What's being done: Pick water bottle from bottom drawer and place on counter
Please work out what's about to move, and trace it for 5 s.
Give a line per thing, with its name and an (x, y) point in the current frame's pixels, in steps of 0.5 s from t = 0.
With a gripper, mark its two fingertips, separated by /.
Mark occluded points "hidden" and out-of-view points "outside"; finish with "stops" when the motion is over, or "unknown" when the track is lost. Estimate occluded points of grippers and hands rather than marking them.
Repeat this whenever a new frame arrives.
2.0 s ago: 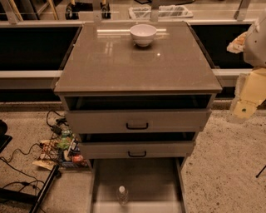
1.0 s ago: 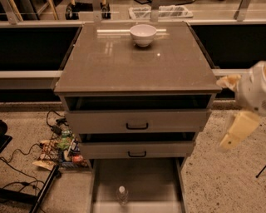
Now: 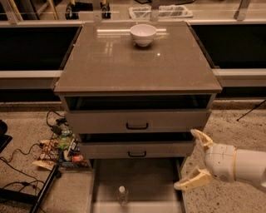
robot gripper: (191, 131)/(175, 186) (189, 136)/(172, 190) (180, 146)/(165, 198) (164, 157)/(151, 204) (150, 168)/(137, 209) (142, 177)/(129, 211) (135, 180)/(123, 211) (128, 182)/(117, 210) (120, 184)/(111, 207) (116, 185)/(110, 199) (118, 181)/(113, 193)

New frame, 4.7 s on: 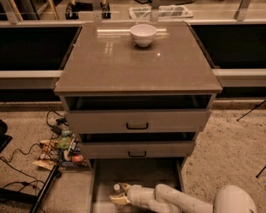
clear plastic water bottle: (119, 196) (122, 191) (124, 168) (125, 137) (126, 106) (111, 60) (94, 30) (83, 41) (81, 48) (82, 52) (81, 52)
robot gripper: (117, 184)/(110, 198) (119, 179)/(114, 190) (120, 156)/(116, 166) (120, 125)/(116, 133) (121, 93)/(116, 101) (104, 47)/(98, 53) (85, 16)/(77, 22) (74, 29)/(66, 35) (74, 37)/(65, 43) (75, 40)/(66, 47) (75, 40)/(66, 47)

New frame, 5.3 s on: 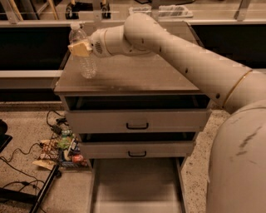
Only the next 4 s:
robot gripper: (76, 40)/(68, 47) (76, 40)/(68, 47) (77, 38)/(65, 50) (79, 34)/(62, 54) (82, 29)/(63, 52) (85, 22)/(66, 47) (88, 15)/(69, 42) outside outside

